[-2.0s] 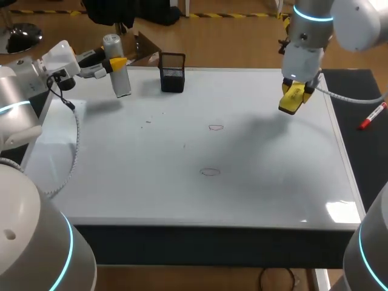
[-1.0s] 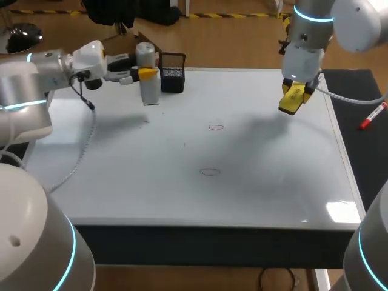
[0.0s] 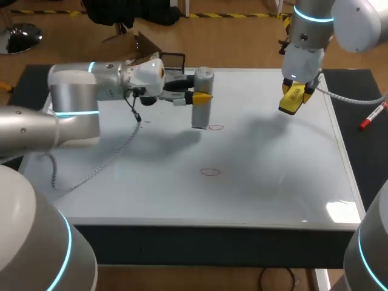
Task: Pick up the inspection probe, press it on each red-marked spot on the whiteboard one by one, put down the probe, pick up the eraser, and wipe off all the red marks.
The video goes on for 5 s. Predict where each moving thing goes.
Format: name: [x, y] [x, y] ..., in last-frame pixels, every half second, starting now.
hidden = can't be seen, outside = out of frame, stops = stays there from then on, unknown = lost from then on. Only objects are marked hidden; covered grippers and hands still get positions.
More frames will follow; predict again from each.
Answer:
grey cylindrical inspection probe: [202, 98] [215, 98] [216, 98] [216, 99] [203, 92] [189, 85] [165, 79] [126, 73] [110, 74] [107, 75] [107, 75]
yellow whiteboard eraser: [294, 97] [294, 97] [294, 97] [294, 97] [294, 97] [294, 97] [294, 97] [294, 97] [294, 97] [286, 98] [260, 107]
robot's left gripper: [207, 87] [220, 87] [222, 88] [221, 89] [220, 87] [208, 75] [167, 68] [128, 62] [108, 62] stops
robot's right gripper: [297, 97] [297, 97] [297, 97] [297, 97] [297, 97] [297, 97] [297, 97] [297, 97] [297, 97] [296, 96] [259, 103]

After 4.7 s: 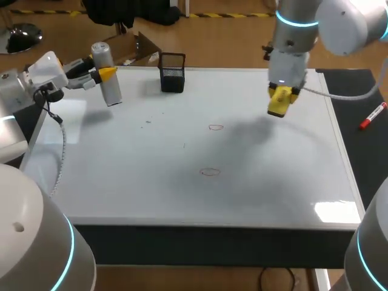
yellow whiteboard eraser: [281, 99] [245, 113] [210, 126] [204, 129] [206, 129] [208, 130] [214, 130] [229, 132] [233, 126] [219, 122] [207, 123]
robot's right gripper: [284, 98] [242, 110] [207, 127] [202, 128] [205, 127] [207, 128] [214, 129] [230, 131] [237, 127] [219, 120] [204, 120]

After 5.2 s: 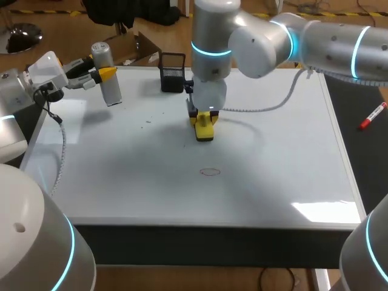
grey cylindrical inspection probe: [107, 75] [107, 75] [107, 75] [107, 75] [107, 75] [107, 75] [107, 75] [115, 81] [136, 97] [158, 114] [180, 129]
yellow whiteboard eraser: [204, 124] [209, 127] [221, 128] [232, 115] [257, 103] [285, 99] [298, 96] [299, 93] stops
robot's left gripper: [107, 62] [107, 62] [107, 62] [107, 62] [107, 62] [107, 62] [107, 62] [107, 62] [117, 68] [156, 99] [184, 120]
robot's right gripper: [203, 123] [209, 126] [222, 127] [231, 111] [256, 102] [290, 99] [300, 95] stops

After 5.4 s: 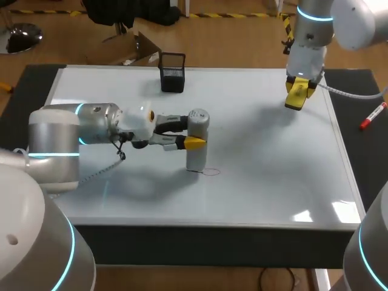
grey cylindrical inspection probe: [198, 141] [208, 144] [211, 146] [210, 145] [205, 141] [190, 121] [158, 96] [135, 83] [128, 81] stops
yellow whiteboard eraser: [299, 93] [299, 93] [299, 93] [299, 93] [299, 93] [299, 93] [299, 93] [299, 93] [299, 93] [299, 93] [279, 104]
robot's left gripper: [202, 130] [214, 134] [216, 137] [214, 138] [212, 136] [197, 115] [161, 87] [136, 73] [127, 70] stops
robot's right gripper: [300, 92] [300, 92] [300, 92] [300, 92] [300, 92] [300, 92] [300, 92] [300, 92] [300, 92] [300, 92] [280, 104]

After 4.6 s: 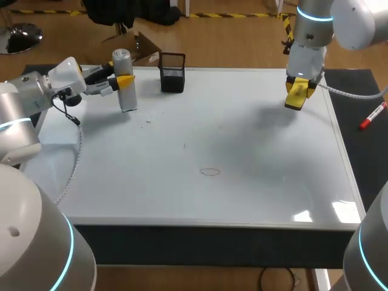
yellow whiteboard eraser: [299, 93] [273, 107] [243, 127] [212, 148] [192, 163] [189, 170] [191, 172] [203, 172] [216, 172] [226, 173] [229, 167]
robot's right gripper: [300, 92] [274, 106] [232, 128] [201, 149] [191, 163] [187, 168] [191, 170] [203, 171] [216, 171] [226, 172] [229, 167]

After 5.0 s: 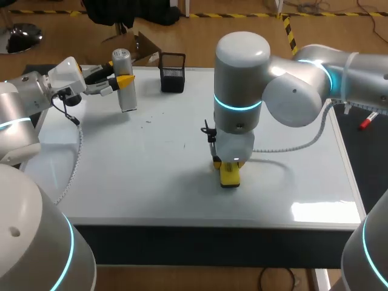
yellow whiteboard eraser: [229, 167] [235, 150] [247, 127] [239, 115] [232, 103] [226, 95] [220, 94] [214, 93] [215, 89] [212, 85] [210, 84]
robot's right gripper: [229, 167] [233, 153] [251, 124] [256, 103] [236, 95] [222, 94] [218, 92] [215, 92] [216, 86] [213, 83] [210, 83]

